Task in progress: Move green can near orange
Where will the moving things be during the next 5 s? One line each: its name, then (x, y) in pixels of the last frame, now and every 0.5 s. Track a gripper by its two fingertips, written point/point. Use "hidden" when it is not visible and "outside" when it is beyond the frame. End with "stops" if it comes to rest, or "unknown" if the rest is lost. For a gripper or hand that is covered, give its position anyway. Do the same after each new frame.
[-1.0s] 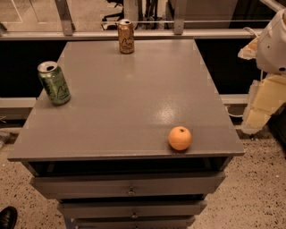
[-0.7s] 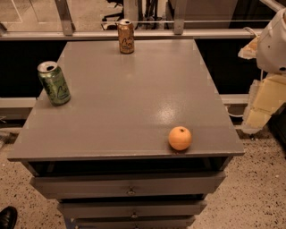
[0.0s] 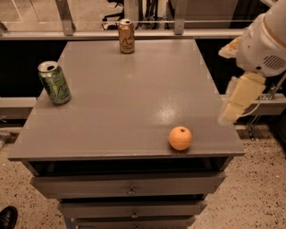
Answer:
green soda can: (55, 84) (55, 84) (55, 84) (55, 84) (55, 84) (55, 84) (55, 84) (54, 84) (53, 84) (59, 80) (71, 71)
robot gripper: (224, 122)/(220, 53) (192, 110)/(194, 49) (169, 103)/(175, 47) (137, 101)/(147, 48) (104, 99)/(119, 49) (73, 97)/(93, 51) (46, 97)/(70, 53) (36, 95)/(57, 58) (33, 90)/(47, 68) (42, 83)/(53, 65) (56, 74)/(65, 55)

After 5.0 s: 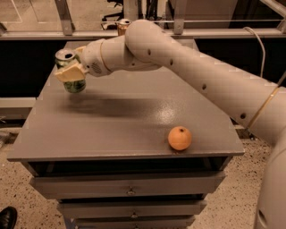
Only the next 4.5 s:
green soda can: (71, 71) (97, 66) (131, 71) (163, 78) (184, 80) (197, 85) (196, 92) (192, 97) (187, 102) (189, 102)
robot gripper: (56, 74)/(65, 55) (82, 69)/(92, 49) (118, 73)/(127, 55) (150, 79)/(159, 61) (170, 81)/(181, 62) (183, 86)/(196, 66) (182, 93)/(194, 74) (178, 98)/(190, 78) (173, 103)/(185, 82) (174, 114)/(191, 77)

